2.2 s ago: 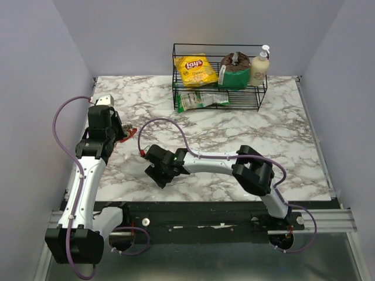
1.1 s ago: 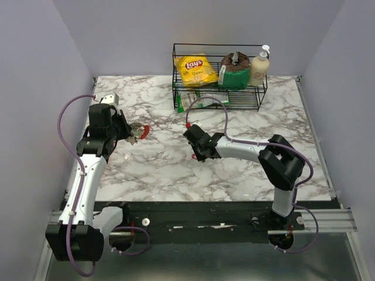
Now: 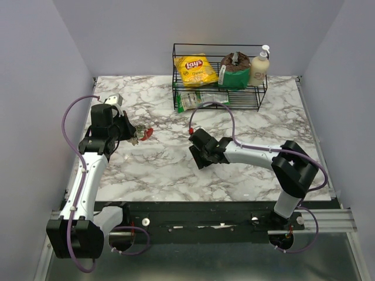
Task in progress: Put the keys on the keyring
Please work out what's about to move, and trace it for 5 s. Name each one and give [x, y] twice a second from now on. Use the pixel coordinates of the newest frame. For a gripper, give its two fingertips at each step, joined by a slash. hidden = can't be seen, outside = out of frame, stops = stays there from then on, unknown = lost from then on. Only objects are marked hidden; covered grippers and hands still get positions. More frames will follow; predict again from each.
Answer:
metal keyring with red handle: [142, 133] [141, 134] [142, 134] [144, 134] [144, 134] [144, 135] [148, 136] [154, 138] stops
robot's left gripper: [135, 128]/[135, 128] [135, 128]/[135, 128] [136, 128]/[136, 128] [136, 128]/[136, 128] [137, 128]/[137, 128] [138, 129]/[138, 129] [140, 129]/[140, 129] [150, 133]/[150, 133] stops
robot's right gripper: [199, 164]/[207, 160] [195, 166]/[202, 162] [198, 165]/[201, 164] [199, 165]/[199, 165] [198, 162]/[198, 162] [195, 158]/[201, 153] [196, 156]/[202, 152] [198, 155]/[202, 154] [198, 158]/[201, 158] stops

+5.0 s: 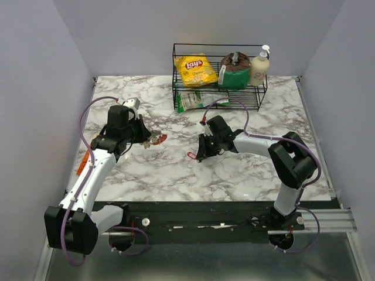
metal keyring with red handle: [156, 138] [156, 138] [156, 139] [156, 139] [156, 139] [157, 139] [157, 139] [157, 140] [159, 140] [163, 141] [174, 150]
robot's left gripper: [151, 133]/[151, 133] [151, 133]/[151, 133] [151, 133]/[151, 133] [151, 133]/[151, 133] [151, 133]/[151, 133] [151, 133]/[151, 133] [152, 134]/[152, 134] [152, 134]/[152, 134] [152, 134]/[152, 134] [157, 136]/[157, 136] [168, 141]/[168, 141]

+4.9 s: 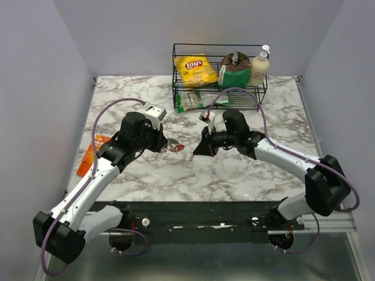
metal keyring with red handle: [173, 146] [178, 163] [187, 173] stops
key with red tag: [192, 156] [194, 154] [193, 157] [193, 162] [191, 166] stops
robot's left gripper: [167, 140]/[167, 140] [174, 154]/[174, 154] [186, 165]/[186, 165] stops
robot's right gripper: [194, 152]/[194, 152] [196, 150]/[196, 150] [195, 152]/[195, 152] [194, 157]/[194, 157] [192, 162]/[192, 162] stops

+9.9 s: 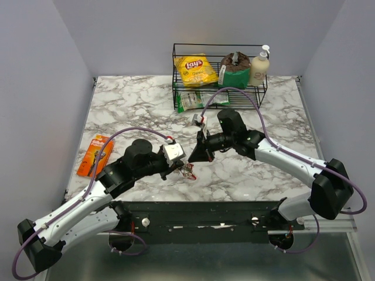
key with red tag: [190, 166] [190, 166] [190, 167] [189, 167] [189, 167] [191, 168] [192, 169] [193, 170] [193, 169] [197, 169] [207, 175]
robot's right gripper: [189, 159]/[189, 159] [190, 159]/[190, 159] [190, 160]/[190, 160] [191, 163]/[192, 159] [195, 167]/[196, 153] [198, 166]/[198, 148] [200, 166]/[200, 146] [199, 171]/[197, 154] [197, 168]/[195, 156] [195, 164]/[194, 160] [194, 162]/[194, 162]

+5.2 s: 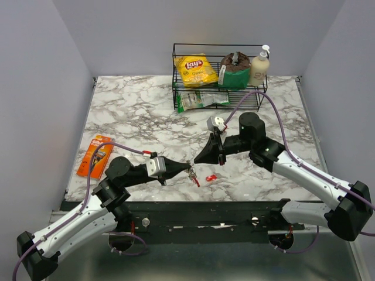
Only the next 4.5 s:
metal keyring with red handle: [193, 175] [196, 176] [194, 175] [192, 173] [188, 170] [184, 167] [185, 158] [184, 152] stops
robot's left gripper: [190, 165]/[190, 165] [191, 166]/[191, 166] [192, 163]/[192, 163] [192, 164]/[192, 164] [185, 161]/[185, 161] [180, 158]/[180, 158] [180, 144]/[180, 144] [188, 136]/[188, 136] stops
robot's right gripper: [194, 161]/[194, 161] [194, 161]/[196, 148] [195, 166]/[195, 152] [195, 165]/[196, 152] [194, 161]/[197, 149] [193, 162]/[196, 149] [193, 160]/[197, 148] [193, 160]/[197, 147] [198, 146]/[206, 137] [198, 146]/[205, 138]

